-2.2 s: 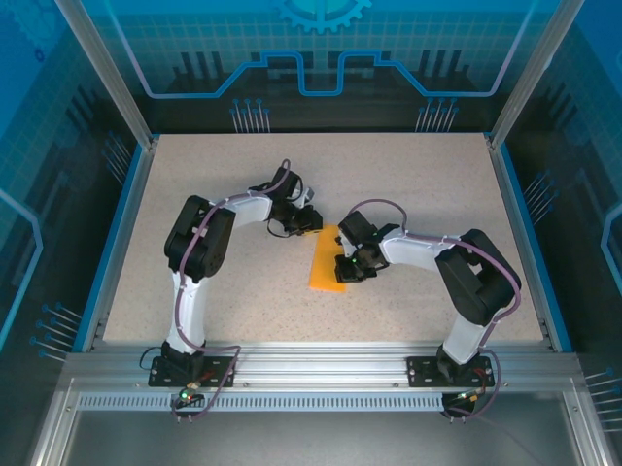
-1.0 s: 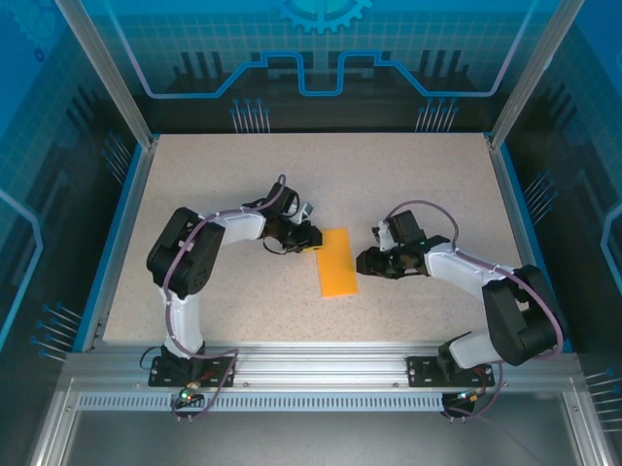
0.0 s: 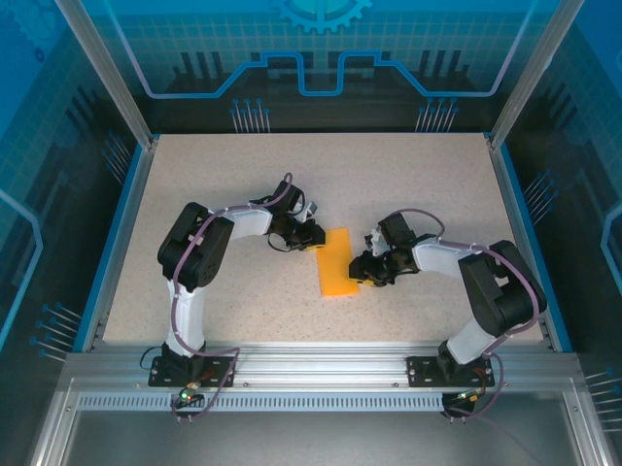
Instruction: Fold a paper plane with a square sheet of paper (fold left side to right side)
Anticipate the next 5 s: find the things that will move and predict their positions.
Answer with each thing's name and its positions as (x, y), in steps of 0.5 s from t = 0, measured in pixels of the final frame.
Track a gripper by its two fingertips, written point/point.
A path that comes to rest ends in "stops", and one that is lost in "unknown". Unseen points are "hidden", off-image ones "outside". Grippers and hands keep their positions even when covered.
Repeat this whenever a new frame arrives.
robot's left gripper: (320, 247)/(325, 245) (319, 245)/(328, 242) (317, 249)/(334, 253) (333, 280)/(356, 296) (340, 278)/(363, 299) (341, 280)/(353, 292) (347, 286)/(349, 288) (345, 285)/(347, 286) (340, 283)/(343, 284) (339, 278)/(341, 279) (332, 275)/(334, 276)
robot's right gripper: (349, 277)/(358, 281) (343, 267)/(351, 271) (340, 253)/(346, 256) (342, 248)/(345, 250) (342, 249)/(345, 250) (343, 250)/(345, 251) (343, 251)/(346, 253) (349, 241)/(356, 244) (361, 272)/(363, 272) (351, 288)/(351, 288) (351, 289)/(351, 289)

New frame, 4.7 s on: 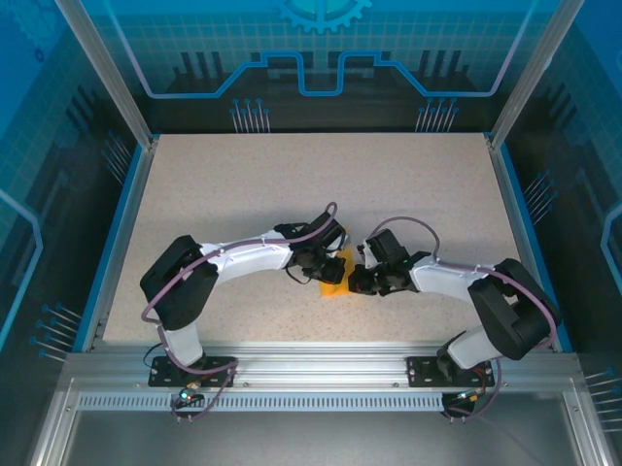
robot's left gripper: (336, 278)/(338, 279) (329, 276)/(331, 276) (323, 275)/(324, 275) (322, 270)/(324, 271) stops
robot's right gripper: (350, 287)/(350, 287) (352, 289)/(352, 289) (351, 289)/(351, 289) (351, 289)/(351, 289) (351, 289)/(351, 289) (351, 289)/(351, 289) (351, 289)/(351, 289) (347, 280)/(347, 280) (335, 264)/(335, 264) stops

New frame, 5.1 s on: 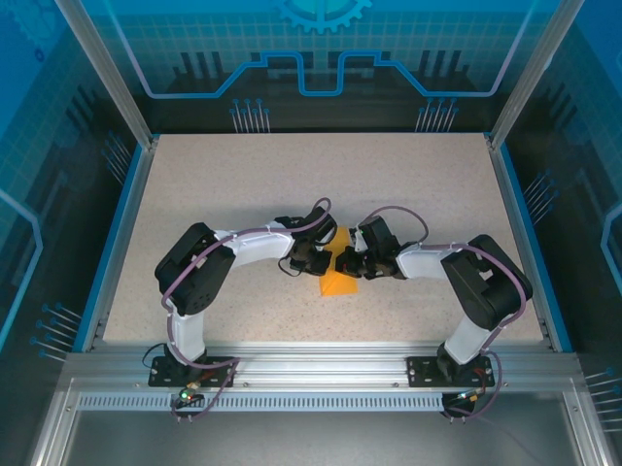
robot's left gripper: (318, 271)/(320, 271) (316, 270)/(322, 272) (319, 268)/(328, 270) (331, 285)/(339, 285) (328, 288)/(336, 288) (324, 288)/(332, 289) (322, 291)/(329, 291) (316, 293)/(321, 293) (325, 288)/(330, 288) stops

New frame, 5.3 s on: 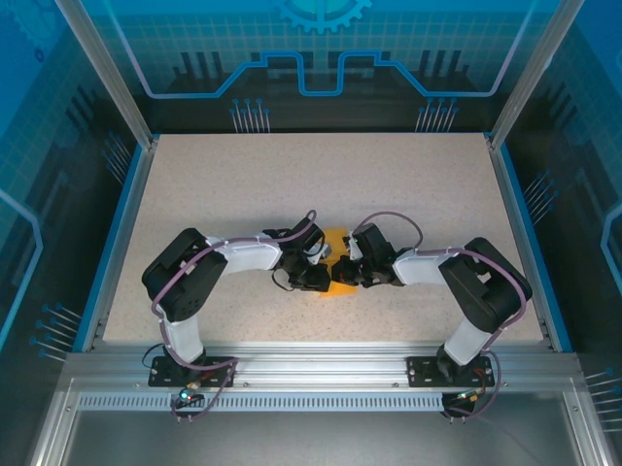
robot's left gripper: (322, 291)/(326, 291) (322, 291)/(326, 291) (322, 291)/(326, 291) (322, 291)/(326, 291) (322, 291)/(326, 291) (322, 291)/(326, 291) (322, 291)/(326, 291) (323, 289)/(327, 290) (333, 282)/(336, 283) (330, 288)/(333, 288) (326, 291)/(330, 291)
robot's right gripper: (332, 277)/(332, 277) (335, 275)/(335, 275) (345, 267)/(345, 267) (360, 255)/(360, 255) (343, 262)/(343, 262) (349, 261)/(349, 261) (343, 263)/(343, 263) (339, 268)/(339, 268) stops

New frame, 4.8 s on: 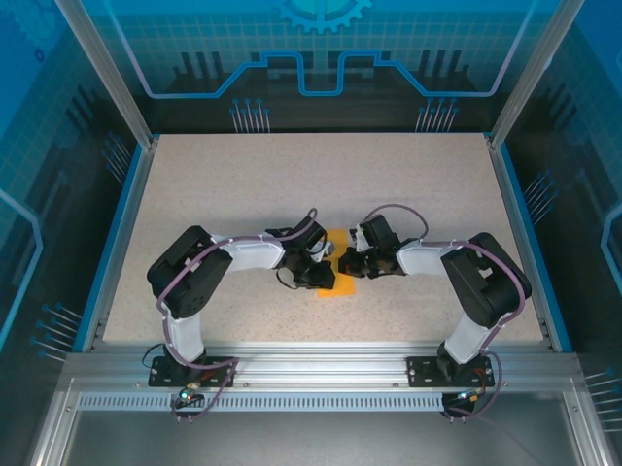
orange sheet of paper: (332, 262) (335, 263) (335, 263) (336, 261) (336, 261) (336, 261) (336, 259) (337, 255) (342, 232) (343, 193) (339, 196)
robot's left gripper: (328, 289)/(331, 289) (323, 294)/(327, 294) (316, 296)/(320, 296) (306, 289)/(318, 288) (317, 271)/(331, 269) (320, 267)/(323, 267) (318, 267)/(321, 267) (313, 264)/(323, 264) (291, 235)/(314, 228) (309, 218)/(322, 212) (319, 215)/(327, 212)
robot's right gripper: (340, 269)/(340, 269) (342, 270)/(342, 270) (342, 270)/(342, 270) (346, 259)/(351, 260) (358, 263)/(371, 265) (353, 270)/(366, 271) (337, 267)/(348, 268) (333, 265)/(335, 265) (350, 229)/(350, 229) (344, 208)/(344, 208) (332, 208)/(332, 208)

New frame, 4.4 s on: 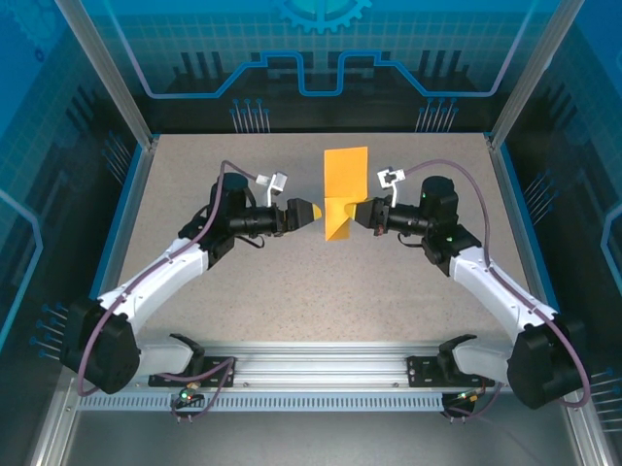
orange sheet of paper: (344, 192) (340, 196) (335, 199) (328, 206) (309, 229) (309, 242) (313, 253) (317, 261) stops
robot's left gripper: (305, 221)/(320, 214) (318, 215)/(328, 212) (321, 214)/(325, 213) (321, 220)/(322, 220) (308, 244)/(308, 245) (294, 256)/(294, 256) (304, 262)/(304, 263) (324, 270)/(331, 272) (332, 264)/(350, 266) (292, 255)/(311, 250) (292, 258)/(309, 251)
robot's right gripper: (347, 208)/(347, 208) (333, 209)/(333, 209) (333, 211)/(333, 211) (337, 215)/(339, 214) (391, 231)/(408, 235) (408, 248)/(443, 255) (409, 255)/(445, 261) (406, 257)/(440, 263) (393, 261)/(425, 267) (350, 255)/(372, 256) (324, 233)/(340, 234)

